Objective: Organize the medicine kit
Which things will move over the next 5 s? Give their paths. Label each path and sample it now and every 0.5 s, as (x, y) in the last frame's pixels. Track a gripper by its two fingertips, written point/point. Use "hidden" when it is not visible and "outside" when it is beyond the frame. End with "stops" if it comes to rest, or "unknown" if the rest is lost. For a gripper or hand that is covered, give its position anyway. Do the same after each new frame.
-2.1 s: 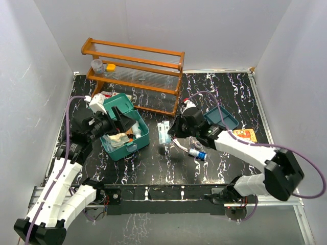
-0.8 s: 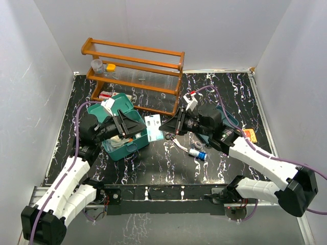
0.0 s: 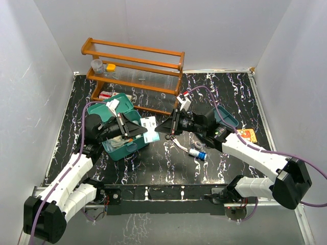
white and blue flat packet: (150, 130) (135, 124) (125, 124) (122, 126) (118, 130) (114, 134) (113, 137) stops
white roll with blue label: (197, 154) (197, 154) (197, 154) (197, 154) (197, 154) (197, 154) (197, 154) (197, 154) (197, 155) (192, 162) (190, 164)
robot's left gripper: (147, 129)/(147, 129) (138, 123)/(138, 122) (120, 122)/(121, 122) (121, 129)/(122, 128) (116, 129)/(117, 129) (113, 132)/(114, 131) (104, 137)/(109, 135) (113, 126)/(121, 123) (129, 122)/(134, 120) stops
robot's right gripper: (155, 128)/(156, 129) (160, 126)/(169, 127) (167, 120)/(177, 122) (170, 122)/(181, 124) (169, 124)/(180, 126) (169, 124)/(180, 126) (169, 124)/(180, 126) (180, 129)/(193, 131) (191, 150)/(207, 153) (185, 157)/(199, 160) (184, 156)/(201, 158)

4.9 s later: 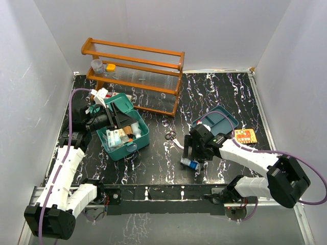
white roll with blue label: (190, 164) (191, 164) (190, 164) (188, 163) (187, 161) (171, 138) (166, 137) (162, 135) (161, 136) (160, 137) (153, 123)
robot's left gripper: (131, 121)/(136, 120) (131, 121)/(136, 120) (131, 122)/(137, 121) (132, 122)/(137, 121) (132, 123)/(138, 121) (147, 132)/(154, 130) (156, 135)/(161, 132) (159, 136)/(163, 133) (160, 139)/(164, 137) (161, 141)/(163, 140) (154, 129)/(157, 130)
robot's right gripper: (184, 156)/(200, 158) (182, 160)/(198, 162) (185, 165)/(195, 166) (184, 158)/(196, 158) (184, 154)/(190, 154) (170, 132)/(174, 133) (164, 124)/(167, 126) (160, 127)/(163, 129) (159, 129)/(161, 131) (158, 130)/(161, 132) (165, 123)/(173, 128)

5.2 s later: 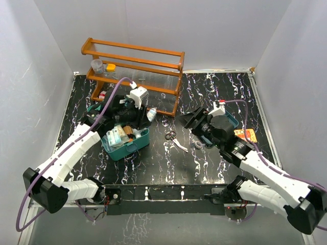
white roll with blue label: (150, 116) (138, 127) (134, 133) (135, 136) hidden hidden hidden hidden hidden hidden hidden
robot's left gripper: (147, 121)/(151, 124) (130, 129)/(133, 133) (125, 138)/(128, 141) (127, 140)/(131, 144) (128, 136)/(134, 143) (129, 113)/(139, 123) (117, 114)/(133, 120) (127, 119)/(140, 122) (128, 117)/(141, 120) (129, 116)/(142, 120) (132, 116)/(145, 120)
robot's right gripper: (177, 117)/(185, 122) (180, 118)/(188, 125) (179, 119)/(188, 126) (179, 122)/(188, 128) (179, 122)/(188, 128) (181, 126)/(191, 131) (186, 134)/(199, 137) (176, 139)/(185, 138) (177, 147)/(184, 146) (174, 150)/(181, 148) (175, 149)/(177, 149)

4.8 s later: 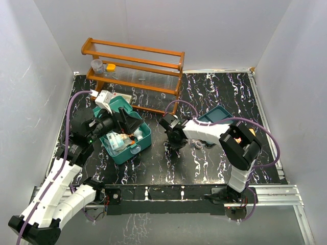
black-handled scissors: (174, 143) (175, 144) (175, 141) (175, 136) (173, 136) (172, 137) (173, 136) (175, 134) (178, 132) (204, 128) (215, 126)
robot's left gripper: (130, 116)/(143, 120) (136, 119)/(148, 122) (140, 129)/(151, 126) (156, 131)/(166, 127) (163, 128)/(169, 126) (169, 126)/(169, 126) (168, 127)/(169, 127) (168, 127)/(169, 127) (158, 126)/(169, 124) (151, 121)/(162, 124) (142, 122)/(154, 128)
robot's right gripper: (175, 150)/(178, 149) (175, 150)/(178, 150) (172, 148)/(175, 148) (171, 143)/(174, 143) (169, 144)/(171, 144) (168, 146)/(170, 146) (166, 145)/(172, 145) (166, 142)/(169, 143) (172, 138)/(175, 139) (207, 126)/(210, 128) (214, 125)/(217, 127)

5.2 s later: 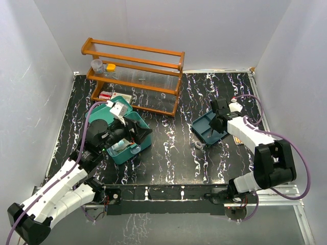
clear tape roll: (198, 145) (198, 145) (198, 145) (198, 145) (198, 145) (198, 145) (198, 145) (198, 145) hidden (203, 127) (202, 127)
robot's left gripper: (140, 122)/(152, 129) (140, 122)/(152, 130) (140, 122)/(152, 130) (140, 122)/(152, 130) (136, 119)/(149, 124) stops
robot's right gripper: (214, 126)/(217, 128) (216, 129)/(219, 131) (214, 129)/(219, 132) (206, 126)/(212, 129) (197, 140)/(202, 141) (195, 142)/(201, 143) (193, 143)/(202, 144) (194, 143)/(199, 143) (197, 129)/(202, 130) (203, 123)/(208, 124) (200, 123)/(205, 124)

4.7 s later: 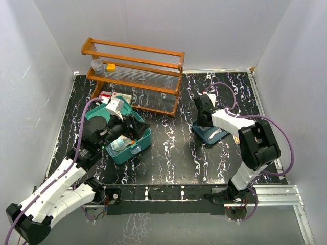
white and blue flat packet: (115, 140) (115, 140) (115, 140) (115, 140) (115, 140) (116, 140) (117, 141) (125, 144) (130, 146) stops
green medicine box with lid: (121, 131) (121, 131) (121, 131) (121, 131) (121, 131) (121, 131) (123, 132) (130, 134) (135, 136) stops
robot's left gripper: (136, 118)/(150, 124) (135, 119)/(149, 124) (124, 117)/(142, 117) (94, 128)/(112, 120) (90, 135)/(106, 125) (86, 133)/(97, 125) (91, 134)/(101, 128) (102, 135)/(112, 130) (109, 138)/(119, 132) (111, 142)/(120, 135) (108, 134)/(119, 127)
robot's right gripper: (202, 124)/(206, 124) (200, 123)/(207, 124) (199, 117)/(209, 119) (195, 125)/(205, 128) (194, 127)/(204, 129) (193, 128)/(203, 131) (194, 128)/(204, 130) (210, 125)/(218, 128) (214, 124)/(219, 127) (211, 125)/(216, 128) (212, 126)/(215, 128)

